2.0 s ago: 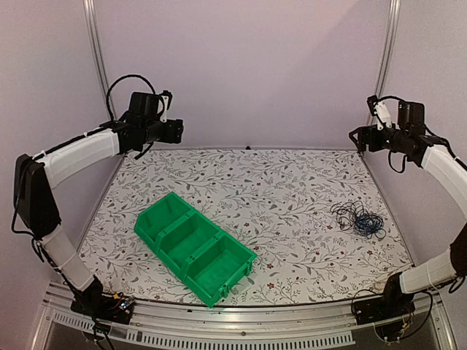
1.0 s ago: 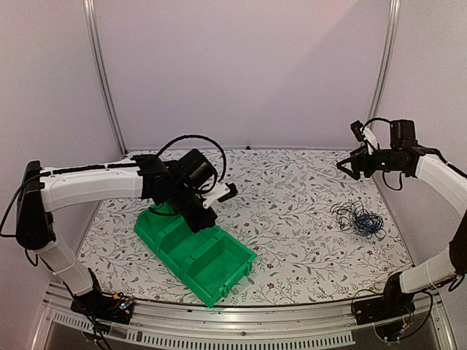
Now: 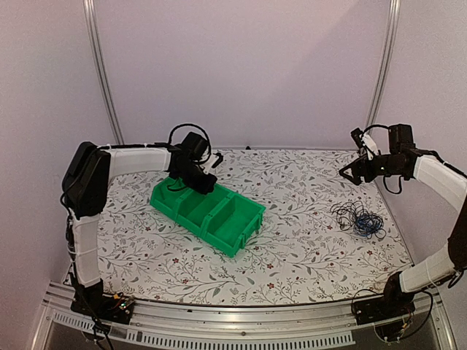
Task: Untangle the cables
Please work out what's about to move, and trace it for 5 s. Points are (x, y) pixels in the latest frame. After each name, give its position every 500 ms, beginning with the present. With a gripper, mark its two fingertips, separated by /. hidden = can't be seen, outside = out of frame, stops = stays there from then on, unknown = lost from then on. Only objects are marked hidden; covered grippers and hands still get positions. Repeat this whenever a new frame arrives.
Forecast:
green three-compartment bin: (207, 214) (212, 213) (217, 213) stops
thin black cable: (347, 215) (347, 215) (347, 215) (347, 215) (347, 215) (345, 216) (342, 175) (336, 170) (333, 167) (327, 157) (323, 122)
thin black cable: (363, 220) (363, 220) (363, 220) (363, 220) (363, 220) (363, 220) (354, 216) (337, 214) (334, 214) (324, 211) (313, 211)
blue and black cable tangle: (367, 223) (367, 223) (367, 223) (367, 223) (367, 223) (367, 223) (355, 219) (338, 217) (334, 217) (323, 215) (312, 215)
robot's left gripper: (213, 191)/(213, 191) (207, 200)/(207, 200) (238, 199)/(238, 199) (227, 176)/(241, 183) (233, 166)/(246, 172) (239, 161)/(252, 167) (295, 142)/(309, 158) (329, 129)/(338, 140) (336, 145)/(336, 145) (329, 106)/(329, 106) (319, 44)/(319, 44)
robot's right gripper: (340, 172)/(355, 163) (342, 175)/(357, 164) (342, 182)/(356, 171) (350, 205)/(360, 197) (346, 210)/(354, 208) (345, 207)/(346, 207) (348, 147)/(348, 147) (346, 140)/(346, 140) (345, 137)/(345, 137) (329, 175)/(333, 168) (315, 194)/(318, 194)

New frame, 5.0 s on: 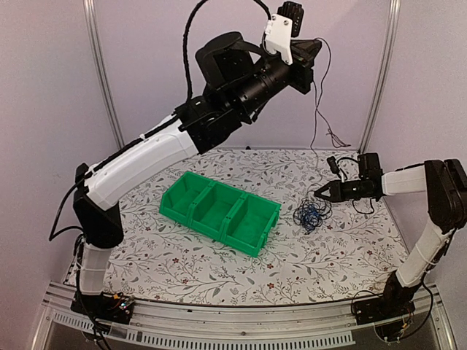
thin black cable: (323, 115) (253, 77) (251, 122) (200, 146) (197, 162) (187, 168) (192, 182) (187, 194) (182, 196) (180, 197) (185, 197)
robot's left gripper: (319, 44)/(319, 44) outside (224, 59)/(224, 59) (191, 103)/(191, 103) (180, 124)/(180, 124) (176, 138)/(176, 138) (182, 153)/(182, 153) (181, 186)/(181, 186) (168, 187)/(168, 187) (185, 191)/(185, 191) (181, 182)/(193, 183)
robot's right gripper: (315, 194)/(318, 194) (337, 192)/(340, 193) (341, 164)/(347, 163) (341, 167)/(347, 166) (340, 175)/(346, 174) (340, 179)/(346, 177) (340, 182)/(347, 180) (340, 182)/(347, 181) (340, 184)/(347, 183) (340, 184)/(347, 183) (340, 191)/(346, 189)

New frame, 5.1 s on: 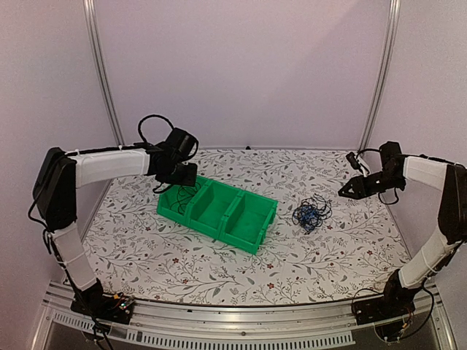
thin black cable: (312, 211) (312, 211) (312, 211) (312, 210) (314, 193) (315, 183) (315, 184) (316, 179) (316, 152) (291, 110) (254, 140)
robot's left gripper: (179, 178)/(193, 179) (194, 152)/(213, 153) (219, 149)/(237, 152) (217, 147)/(236, 150) (255, 142)/(272, 151) (312, 146)/(323, 159) (317, 143)/(320, 146) (319, 136)/(319, 136) (328, 87)/(328, 87) outside (240, 5)/(240, 5)
robot's right gripper: (339, 193)/(344, 192) (316, 194)/(320, 191) (307, 200)/(310, 199) (304, 204)/(305, 204) (320, 157)/(320, 157) (328, 136)/(329, 136) (328, 141)/(328, 141) (321, 162)/(321, 159) (304, 181)/(305, 180) (301, 206)/(301, 206) (305, 204)/(307, 203)

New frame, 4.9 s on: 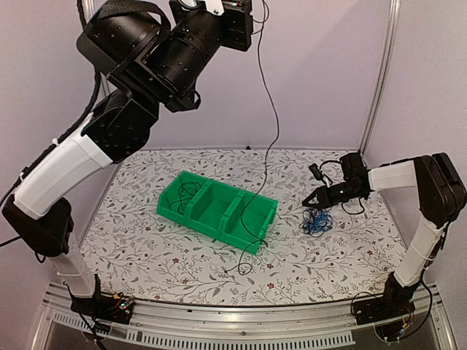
thin black cable: (263, 146) (219, 113) (184, 121) (176, 150) (171, 137) (177, 145) (170, 159) (166, 141) (167, 112) (177, 141) (177, 129)
robot's left gripper: outside (199, 23)/(199, 23) (168, 23)/(168, 23) (166, 76)/(166, 76) (158, 36)/(158, 36) (172, 29)/(172, 29) (155, 98)/(155, 98) (129, 24)/(129, 24) (146, 17)/(146, 17) (163, 79)/(163, 79) (160, 64)/(160, 64)
robot's right gripper: (303, 204)/(305, 204) (312, 196)/(315, 192) (313, 196)/(316, 192) (313, 200)/(317, 196) (314, 201)/(317, 198) (314, 201)/(318, 198) (311, 200)/(314, 197) (309, 200)/(313, 197) (310, 206)/(313, 203) stops

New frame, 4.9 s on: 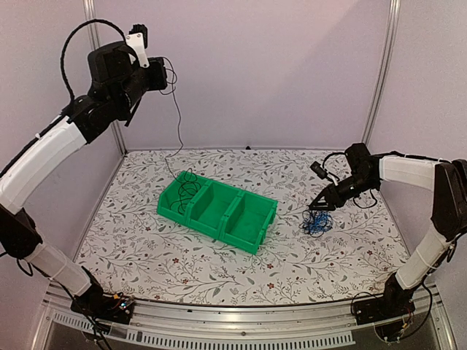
thin black cable: (177, 133) (180, 106) (177, 93) (168, 84) (165, 80) (151, 68) (162, 80) (170, 99) (156, 119) (159, 114) (169, 116)
robot's left gripper: (160, 64)/(160, 64) (165, 22)/(165, 22) outside outside outside outside outside outside (146, 21)/(146, 21) (142, 31)/(142, 31) (146, 30)/(146, 30)

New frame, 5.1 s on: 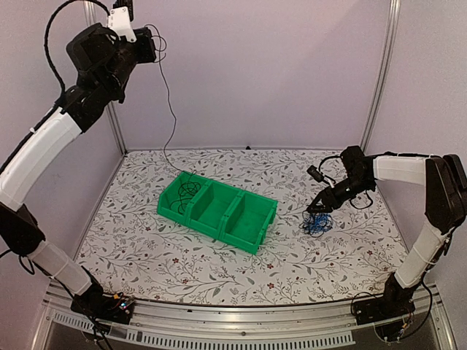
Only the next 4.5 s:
thin black cable: (170, 117) (176, 152) (182, 184) (181, 197) (182, 190) (180, 196) (178, 202) stops
robot's left gripper: (147, 32)/(147, 32) (160, 96)/(160, 96) (170, 145)/(170, 145) (178, 169)/(178, 169) (178, 148)/(178, 148) (185, 174)/(185, 174) (186, 195)/(186, 195) (182, 183)/(188, 183) (175, 161)/(190, 161) (229, 149)/(245, 154)
robot's right gripper: (308, 211)/(313, 207) (310, 217)/(314, 214) (310, 218)/(314, 214) (310, 218)/(314, 214) (311, 218)/(315, 215) (312, 221)/(317, 216) (312, 221)/(317, 216) (317, 205)/(322, 200) (323, 204)/(327, 199) (332, 202)/(335, 200)

